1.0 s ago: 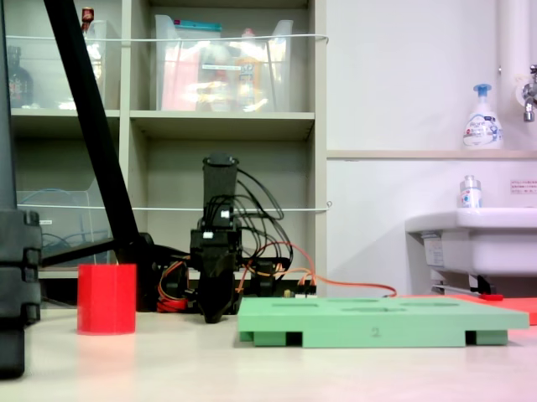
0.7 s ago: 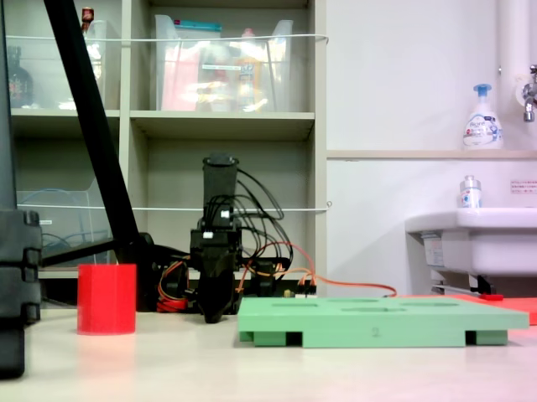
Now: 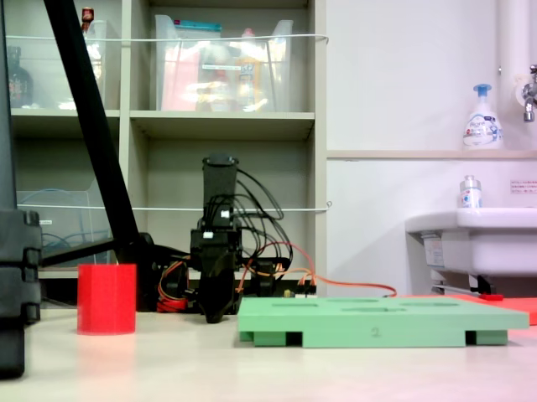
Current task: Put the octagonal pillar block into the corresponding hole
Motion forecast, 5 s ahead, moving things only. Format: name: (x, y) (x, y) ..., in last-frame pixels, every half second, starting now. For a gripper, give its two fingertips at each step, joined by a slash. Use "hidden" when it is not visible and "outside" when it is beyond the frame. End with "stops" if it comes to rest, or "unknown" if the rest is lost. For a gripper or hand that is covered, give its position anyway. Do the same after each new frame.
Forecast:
red octagonal pillar block: (107, 299) (107, 299) (107, 299) (107, 299) (107, 299) (107, 299) (107, 299) (113, 299) (117, 296) (185, 262) (253, 228)
black robot gripper: (210, 321)/(216, 321) (144, 283)/(190, 305) (116, 193)/(182, 225) (88, 219)/(164, 250) (61, 244)/(146, 276) (60, 262)/(143, 287) (63, 275)/(143, 293) (71, 282)/(146, 292) (81, 279)/(151, 288) (152, 246)/(220, 252) (223, 214)/(288, 216)

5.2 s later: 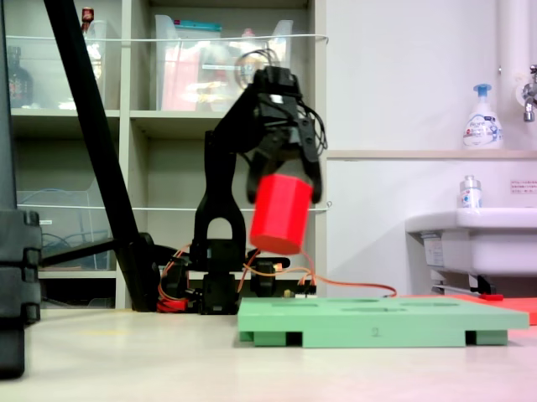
red octagonal pillar block: (280, 214) (328, 232) (376, 250) (424, 267) (425, 279) (427, 292) (428, 299) stops
black robot gripper: (252, 201)/(315, 202) (297, 222)/(361, 217) (342, 242)/(407, 232) (388, 263)/(452, 247) (387, 274)/(456, 259) (386, 285)/(459, 272) (349, 262)/(402, 239) (256, 189)/(255, 140) (185, 148)/(145, 85) (201, 235)/(183, 203) (216, 322)/(222, 322)

